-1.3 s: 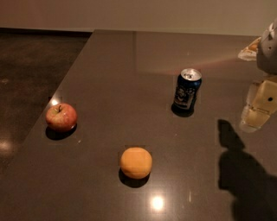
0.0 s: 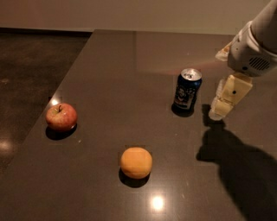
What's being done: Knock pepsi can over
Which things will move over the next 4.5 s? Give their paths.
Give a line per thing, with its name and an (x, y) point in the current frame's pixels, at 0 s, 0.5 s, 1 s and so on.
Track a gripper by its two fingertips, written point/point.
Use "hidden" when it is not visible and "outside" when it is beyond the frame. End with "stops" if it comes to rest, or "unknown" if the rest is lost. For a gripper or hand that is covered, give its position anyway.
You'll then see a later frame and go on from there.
blue Pepsi can: (187, 90) (187, 90) (187, 90) (187, 91) (185, 92) (183, 88) (180, 89) (176, 89) (171, 88) (168, 88)
robot gripper: (214, 117)/(217, 57) (198, 113)/(204, 60) (186, 111)/(195, 63) (180, 107)/(188, 66) (175, 97)/(179, 74) (173, 93)/(176, 72) (172, 95)/(172, 73) (168, 95)/(168, 74) (164, 95)/(164, 75) (161, 95)/(161, 75)

